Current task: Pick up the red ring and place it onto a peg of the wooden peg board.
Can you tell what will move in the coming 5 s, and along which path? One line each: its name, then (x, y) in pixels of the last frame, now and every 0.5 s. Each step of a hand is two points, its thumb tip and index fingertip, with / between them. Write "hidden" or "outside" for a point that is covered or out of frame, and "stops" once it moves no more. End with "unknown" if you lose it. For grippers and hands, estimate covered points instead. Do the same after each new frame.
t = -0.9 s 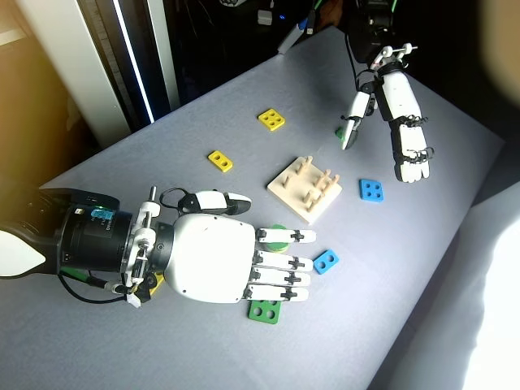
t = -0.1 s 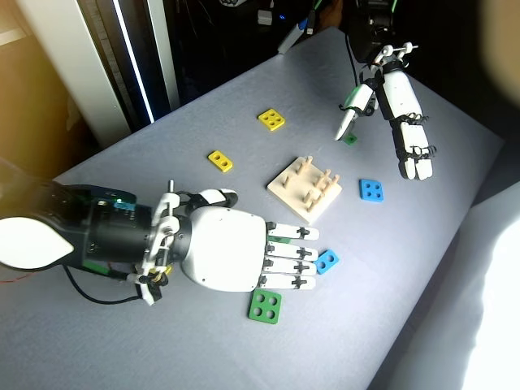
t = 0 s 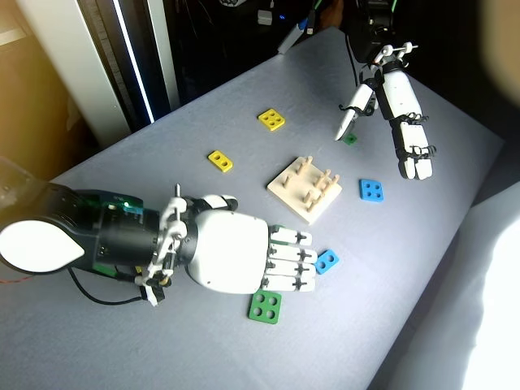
left robot hand: (236, 203)/(310, 240) (241, 219)/(311, 259) (248, 220)/(316, 256) (252, 222)/(315, 260) (255, 222)/(315, 260) (257, 223)/(314, 258) (258, 224)/(313, 256) (260, 225)/(311, 254) (262, 228)/(310, 249) (264, 232)/(309, 249) (266, 233)/(307, 249)

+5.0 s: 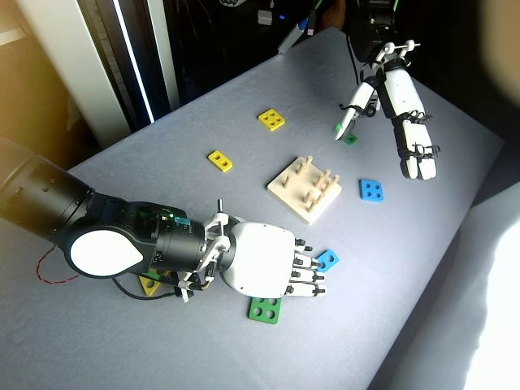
left robot hand: (266, 233)/(307, 249) (266, 230)/(306, 244) (270, 210)/(311, 218) (275, 185)/(317, 187) (278, 178)/(316, 172) (281, 171)/(315, 158) (283, 170)/(315, 154) (283, 173)/(316, 157) (284, 174)/(315, 159) (275, 174)/(327, 172) (264, 174)/(341, 187)
right robot hand: (336, 139)/(411, 177) (337, 140)/(410, 177) (341, 139)/(416, 175) (346, 138)/(423, 172) (345, 138)/(423, 173) (345, 139)/(422, 174) (345, 138)/(422, 174) (345, 137)/(423, 174) (345, 137)/(423, 175) (348, 131)/(429, 166) (351, 123)/(437, 154)

